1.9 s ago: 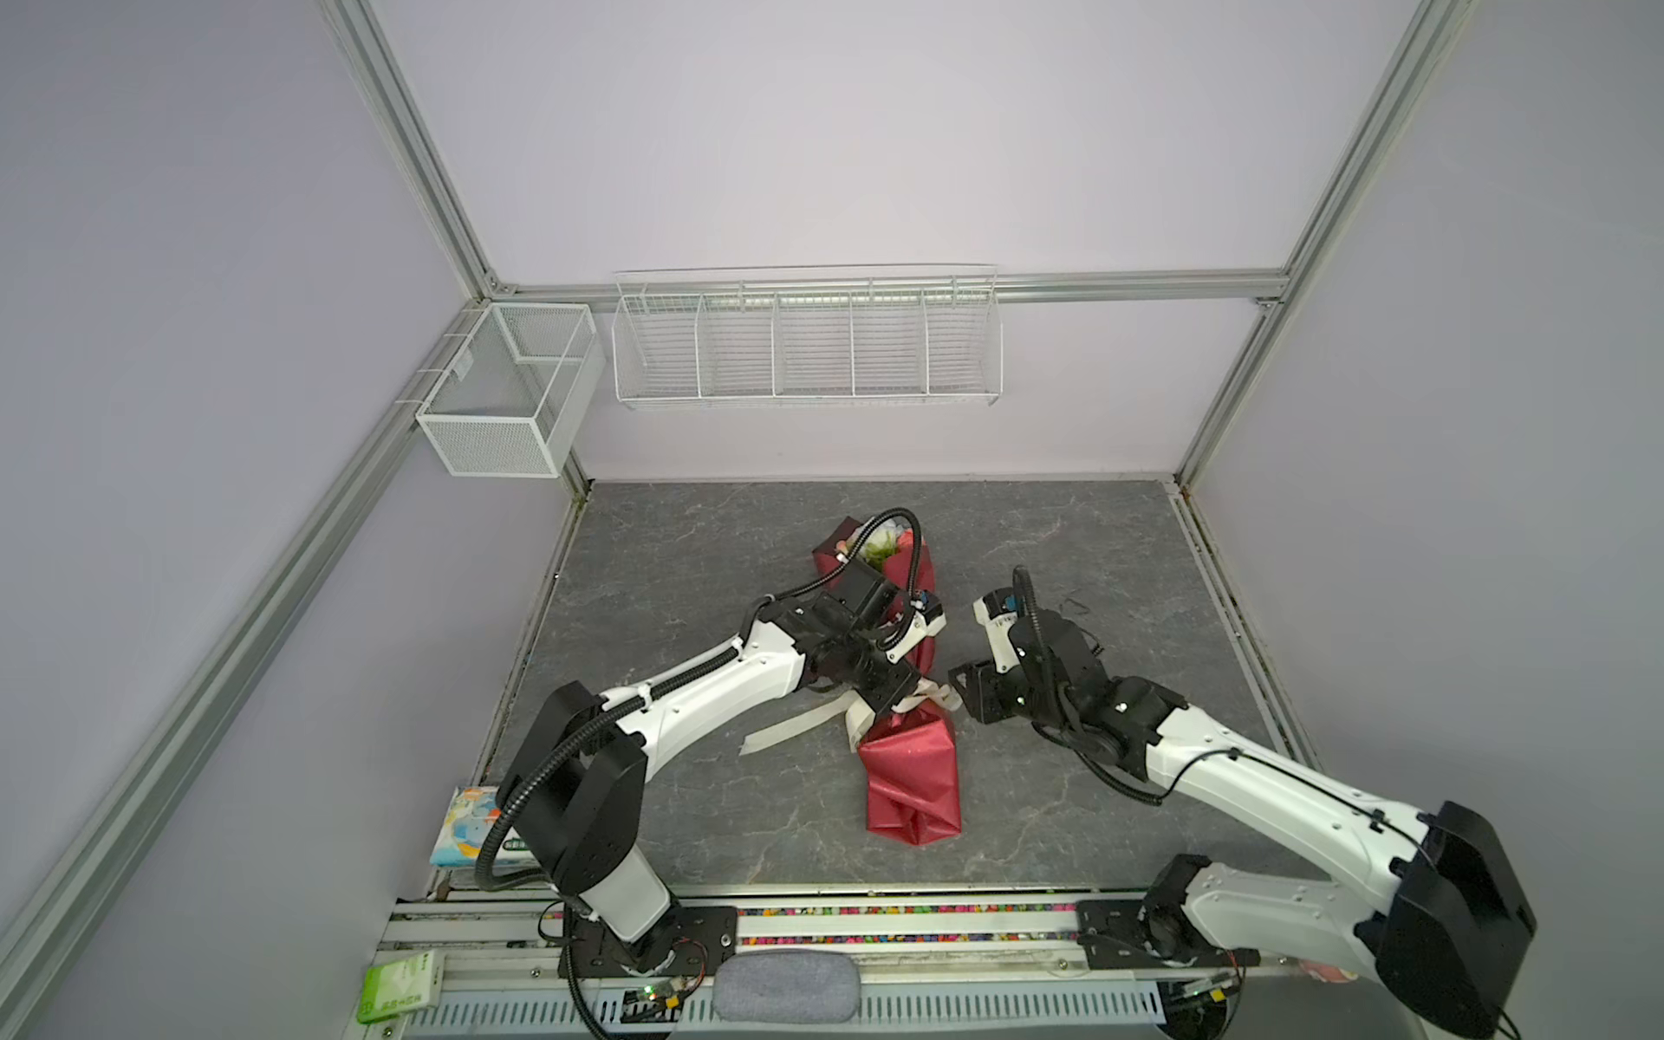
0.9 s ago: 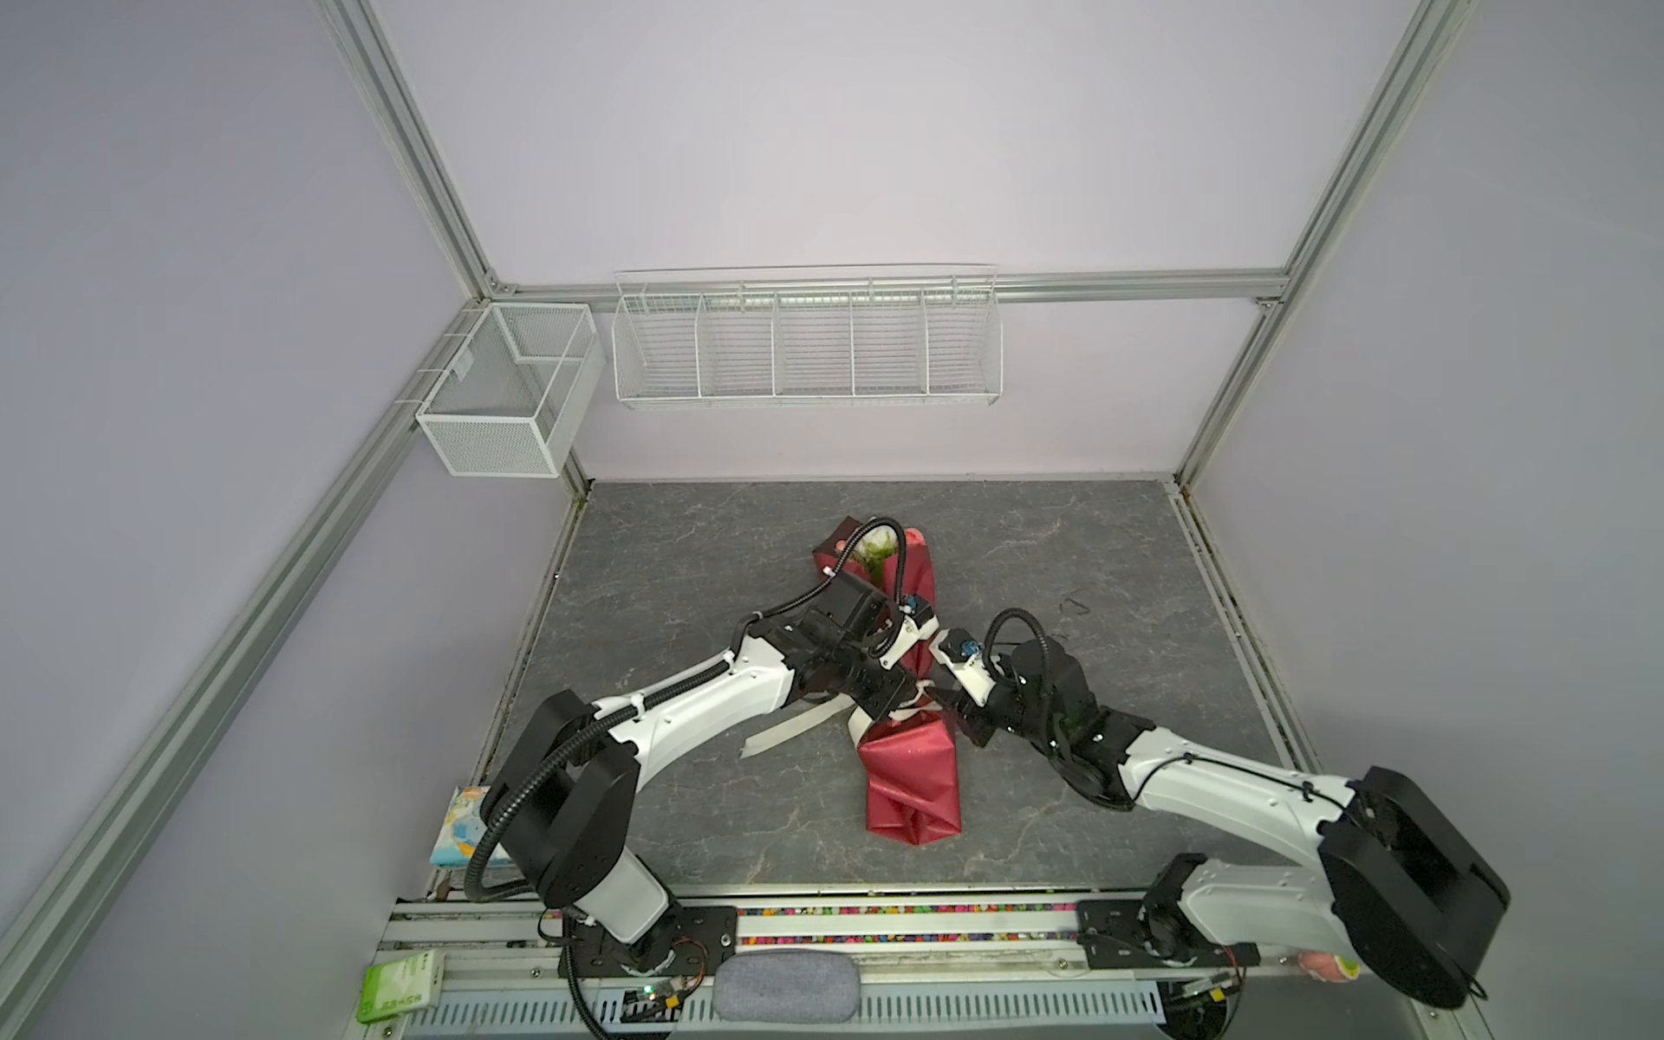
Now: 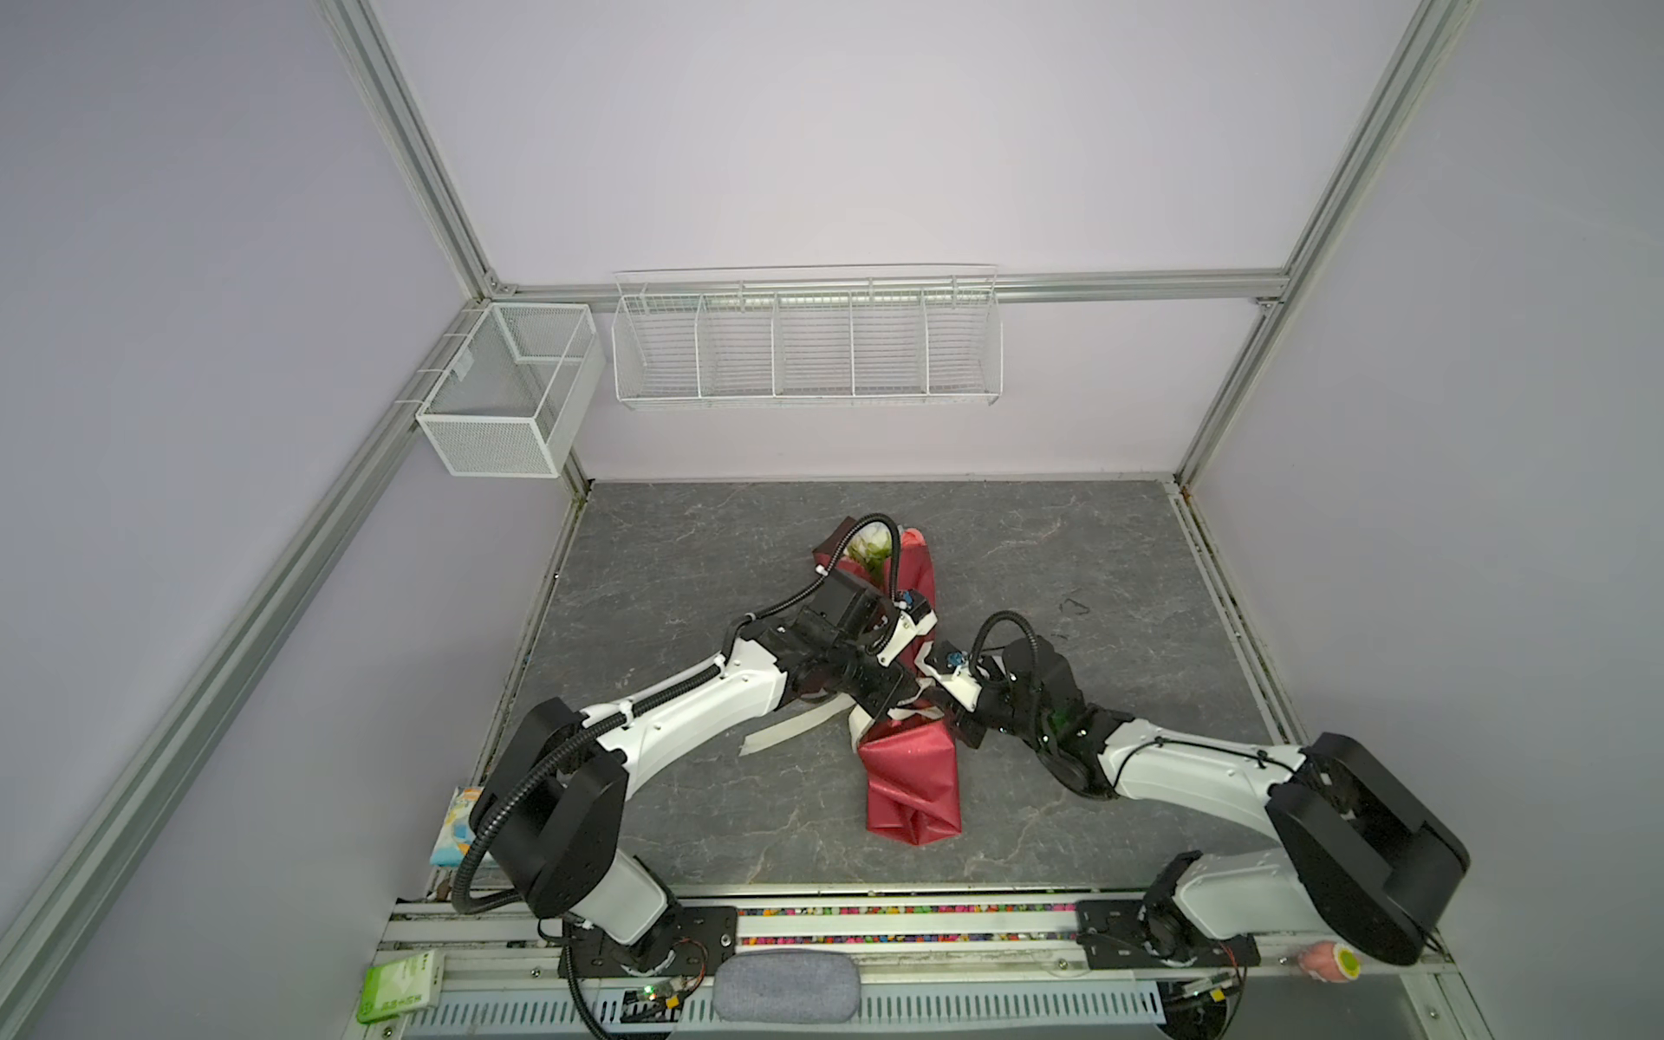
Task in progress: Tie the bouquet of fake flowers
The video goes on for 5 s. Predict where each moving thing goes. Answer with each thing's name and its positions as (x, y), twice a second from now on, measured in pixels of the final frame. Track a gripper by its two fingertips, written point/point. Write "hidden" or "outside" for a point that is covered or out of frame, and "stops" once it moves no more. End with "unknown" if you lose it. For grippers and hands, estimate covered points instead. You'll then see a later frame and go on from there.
left gripper: (902, 699)/(887, 712) (889, 710)/(874, 725) (863, 741)/(850, 764) (857, 730)/(845, 750) (848, 724)/(838, 743) (841, 729)/(833, 747) (846, 733)/(838, 751) (848, 732)/(841, 750) (852, 729)/(844, 745) stops
right gripper: (923, 694)/(928, 705) (926, 692)/(931, 702) (928, 689)/(933, 699) (936, 686)/(941, 698) (947, 685)/(953, 698) (962, 688)/(967, 701) (968, 689)/(976, 705) (957, 669)/(968, 685) (946, 675)/(959, 688) stops

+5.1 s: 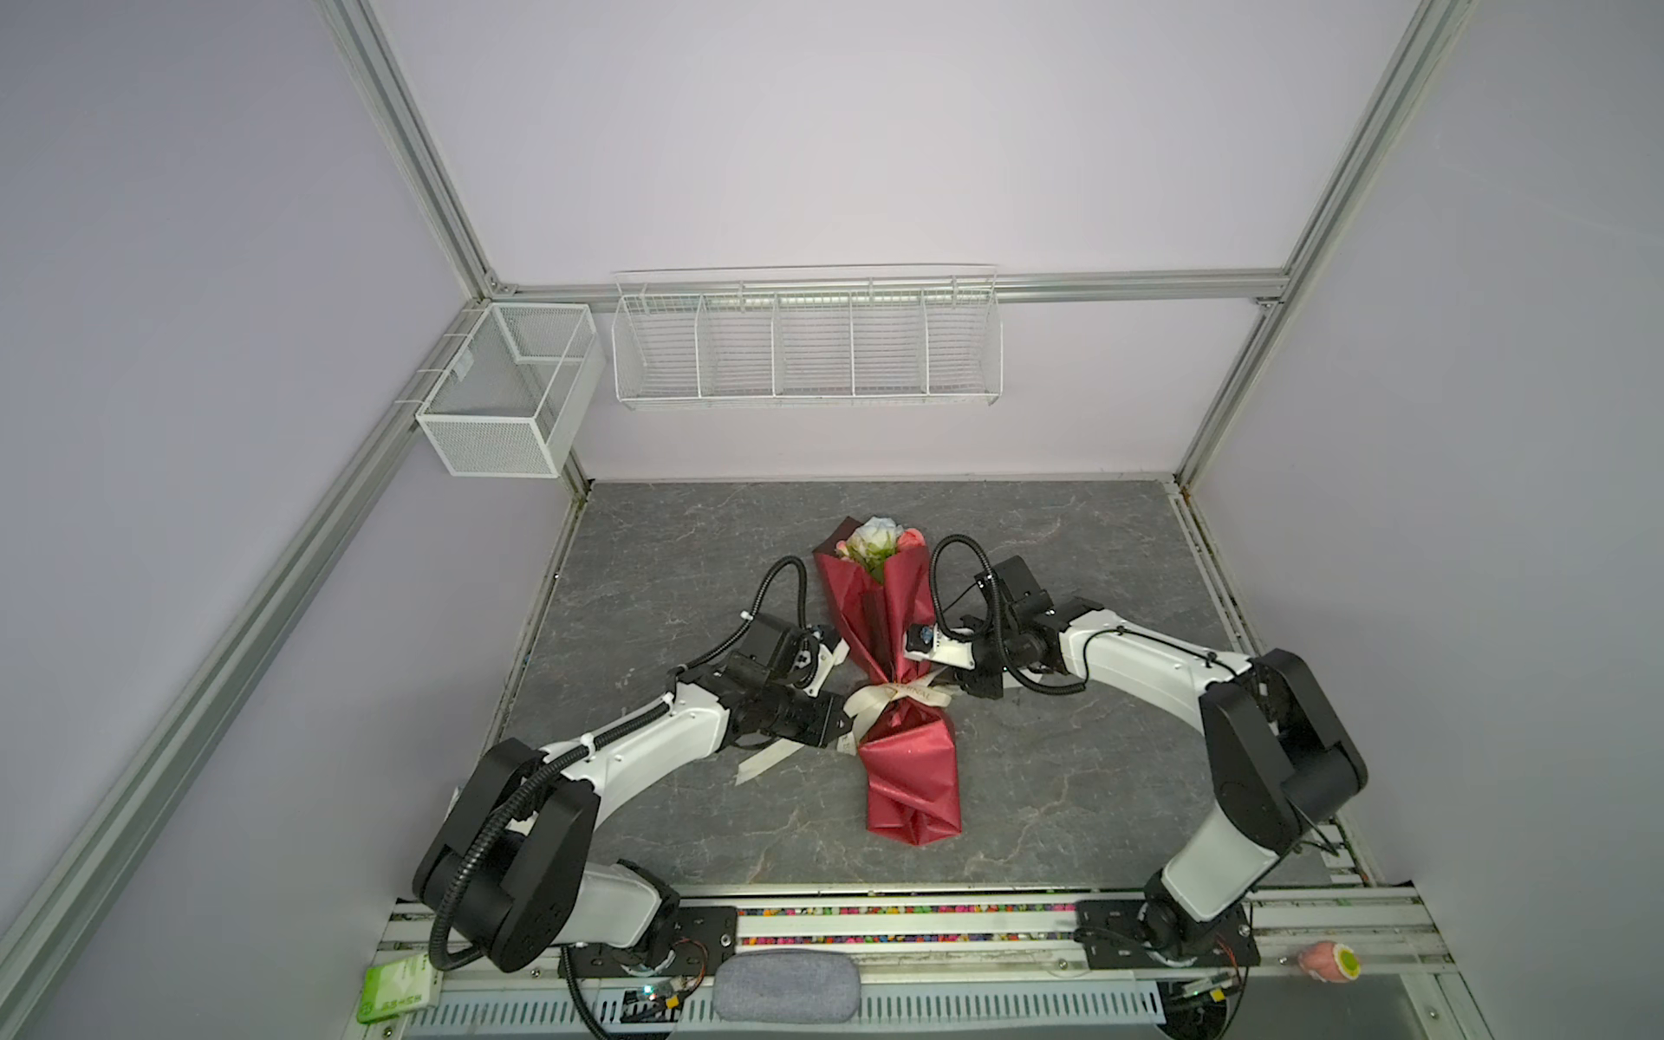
left gripper: (855, 720)/(848, 736) (858, 713)/(850, 726) (843, 729)/(838, 740) (835, 735)/(832, 746) (828, 738)/(826, 748) (819, 738)/(816, 749) stops
right gripper: (936, 676)/(949, 689) (934, 676)/(946, 689) (960, 674)/(966, 684) (977, 673)/(979, 684) (990, 673)/(993, 684) (997, 675)/(999, 685) (971, 681)/(975, 691) (924, 689)/(932, 699) (911, 689)/(919, 699) (927, 696)/(935, 707) (940, 695)/(948, 705)

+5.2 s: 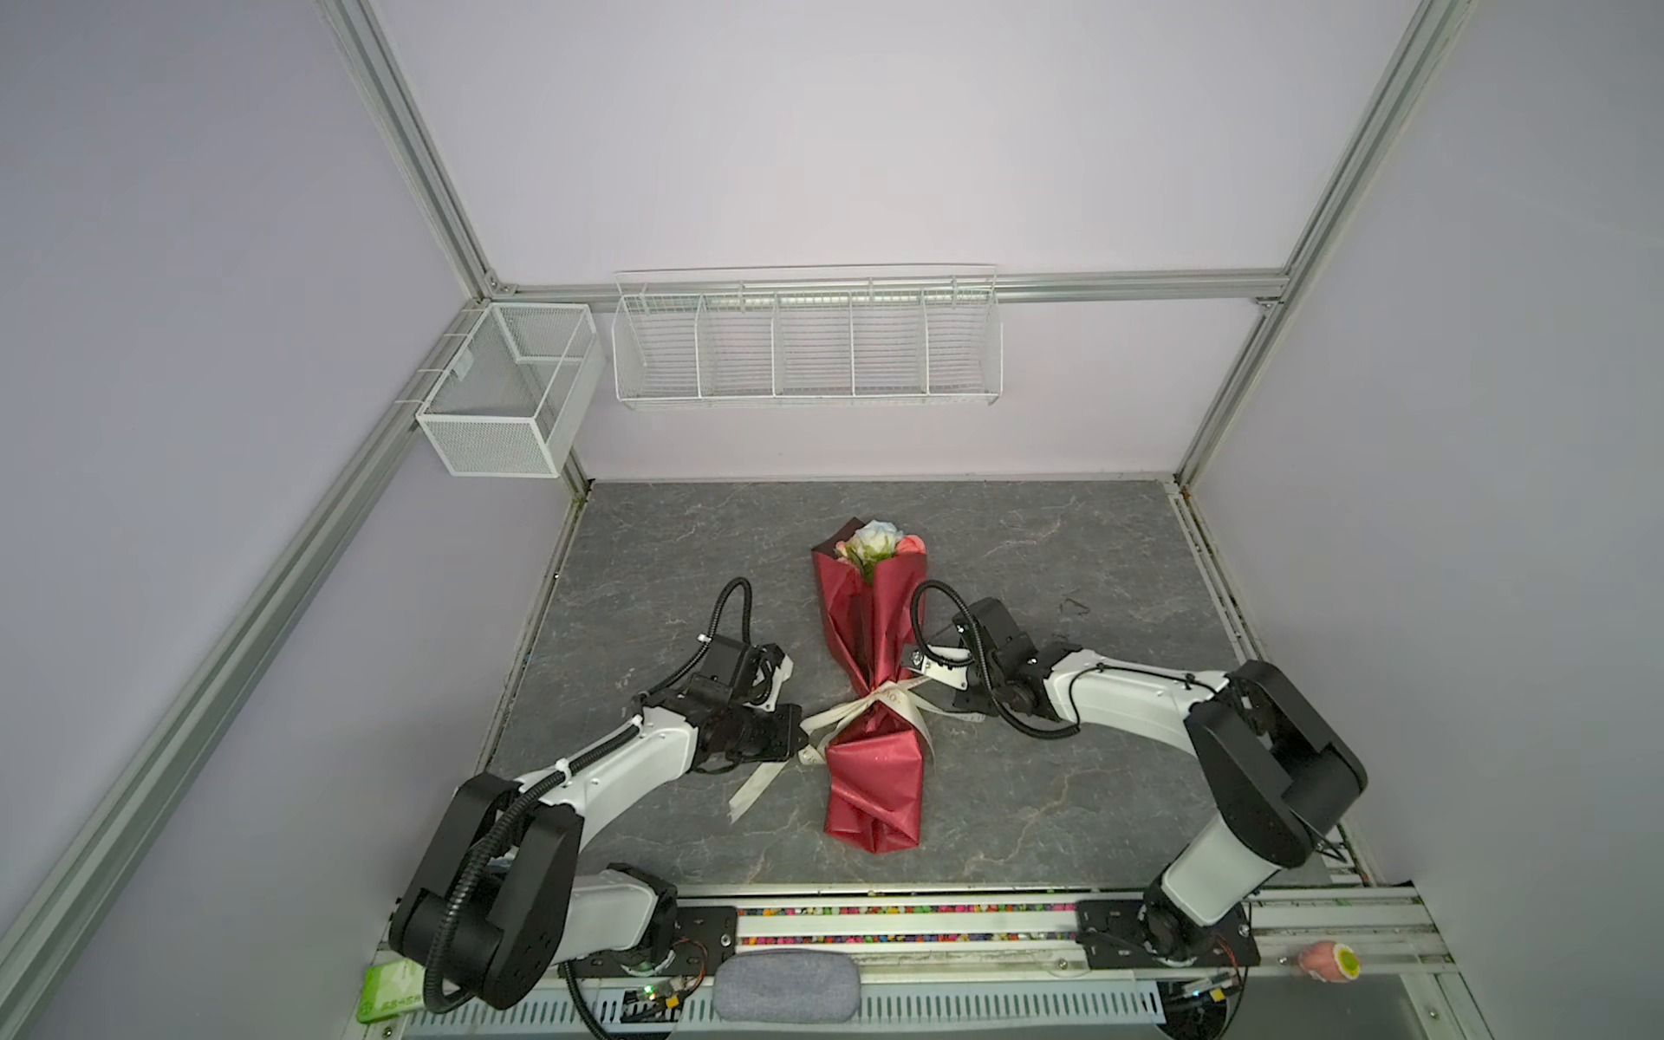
red-wrapped flower bouquet: (874, 679) (875, 676) (875, 668) (869, 648) (865, 637) (863, 637) stops
cream ribbon: (853, 715) (853, 714) (851, 707) (848, 687) (847, 673) (846, 669) stops
left gripper: (811, 736)/(809, 746) (813, 730)/(809, 740) (812, 716)/(806, 727) (803, 682)/(798, 692) (797, 665)/(792, 676) (792, 663)/(787, 673) (788, 660)/(783, 671) (782, 647)/(775, 663) (763, 644)/(757, 671) (726, 647)/(731, 686) (694, 629)/(712, 679)
right gripper: (946, 694)/(954, 705) (954, 687)/(960, 697) (958, 679)/(963, 689) (954, 668)/(959, 678) (954, 658)/(959, 668) (953, 656)/(958, 667) (952, 655)/(957, 666) (961, 646)/(972, 663) (1020, 636)/(1031, 664) (1104, 635)/(1103, 673) (1105, 627)/(1102, 674)

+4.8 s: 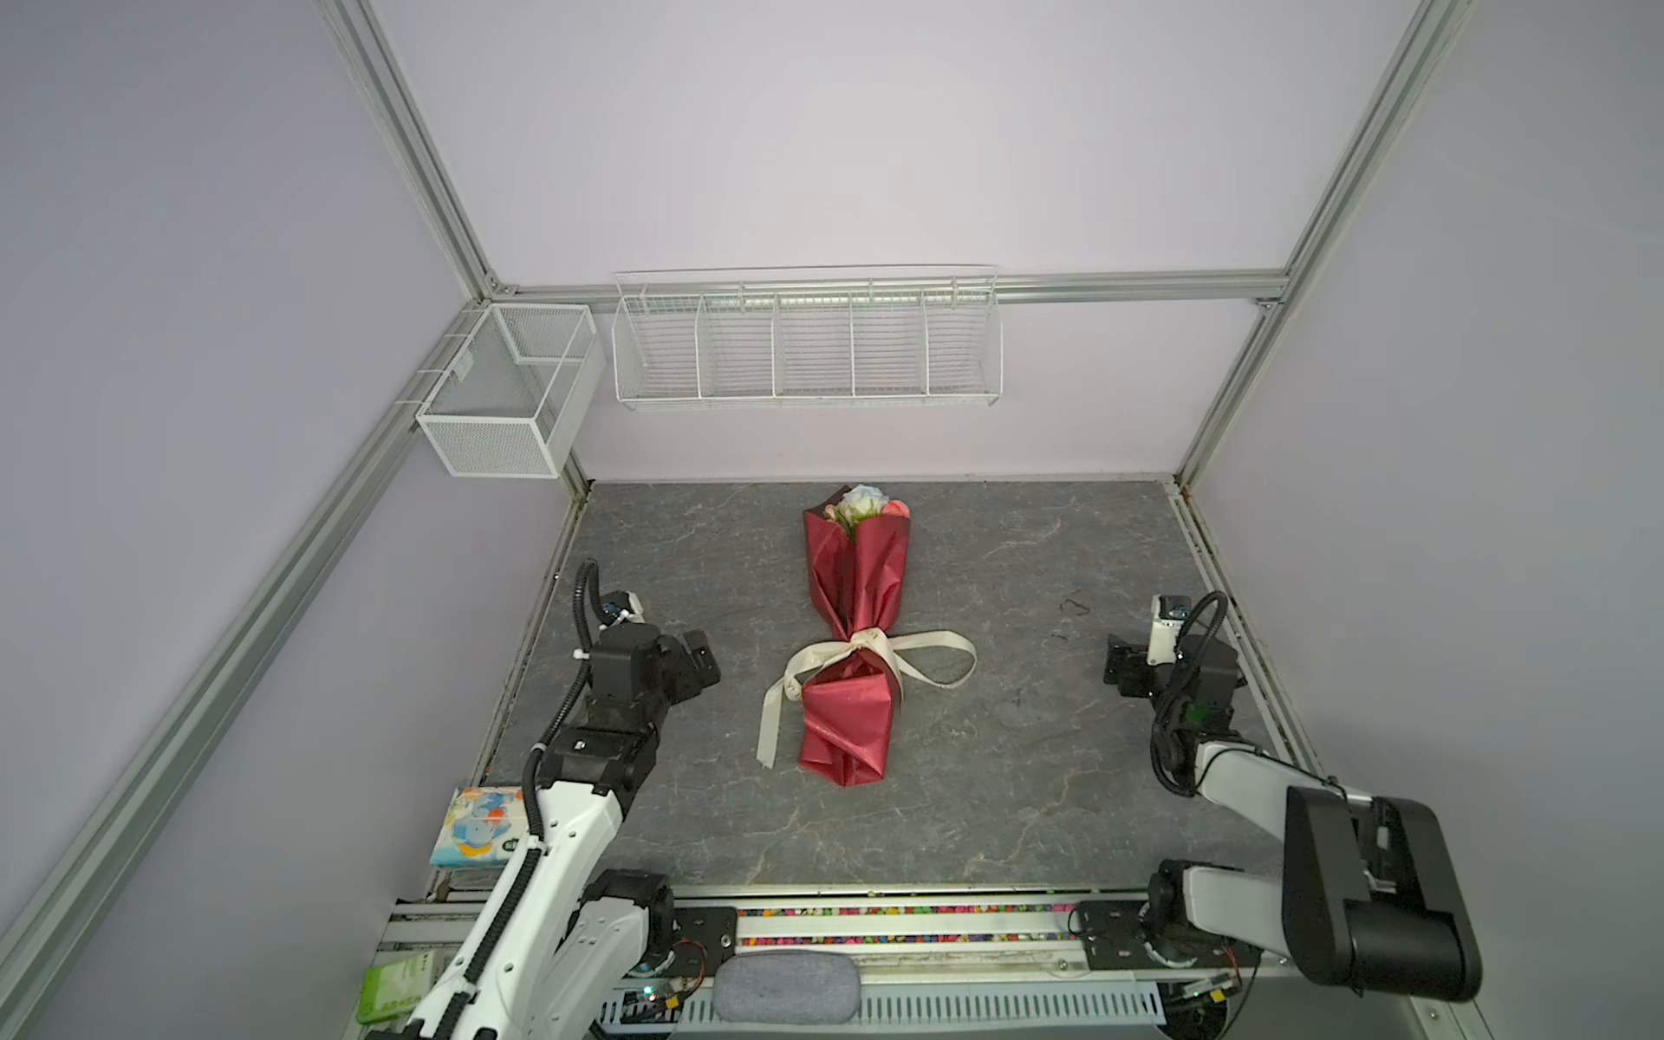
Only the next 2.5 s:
left gripper: (705, 634)/(720, 679) (691, 630)/(707, 681) (694, 640)/(707, 686) (702, 603)/(712, 647) stops
right gripper: (1110, 640)/(1105, 681) (1097, 622)/(1094, 668) (1084, 624)/(1079, 660) stops

